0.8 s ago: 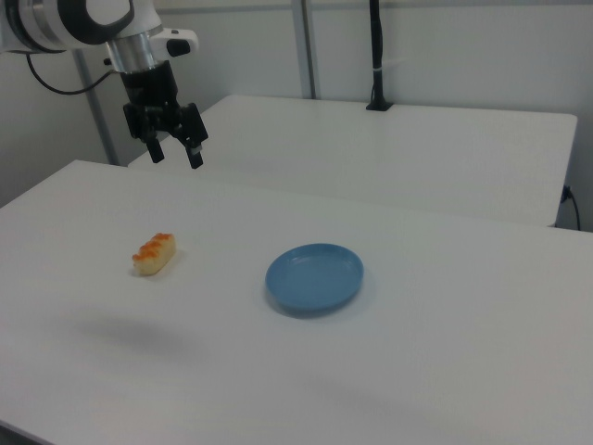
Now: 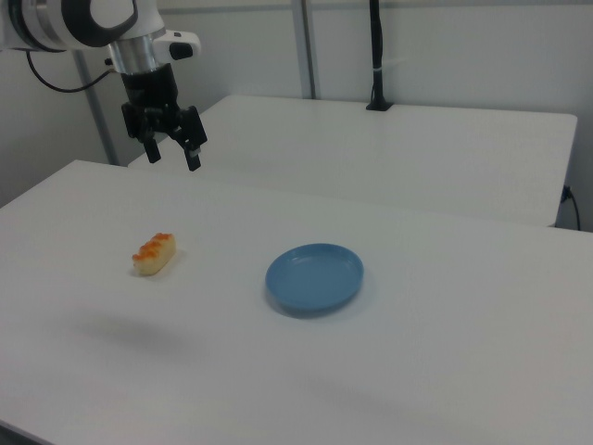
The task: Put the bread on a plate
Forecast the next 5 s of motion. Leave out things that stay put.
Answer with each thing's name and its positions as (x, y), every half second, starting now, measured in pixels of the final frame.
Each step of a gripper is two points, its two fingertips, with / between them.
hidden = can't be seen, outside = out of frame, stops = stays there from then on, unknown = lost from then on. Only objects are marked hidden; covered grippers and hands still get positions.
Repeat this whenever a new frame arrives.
small golden bread loaf: (154, 254) (154, 254) (154, 254) (154, 254) (156, 252) (165, 243) (202, 248) (257, 263) (299, 275) (304, 278) (304, 278)
gripper: (196, 168)/(160, 162) (192, 167)/(155, 160) (182, 193)/(147, 188) (165, 232)/(132, 227) (170, 251)/(140, 247) (169, 260)/(153, 258) (246, 237)/(233, 236) (311, 271)/(294, 270) (318, 279)/(291, 276) (293, 224)/(253, 220) (200, 167)/(163, 160)

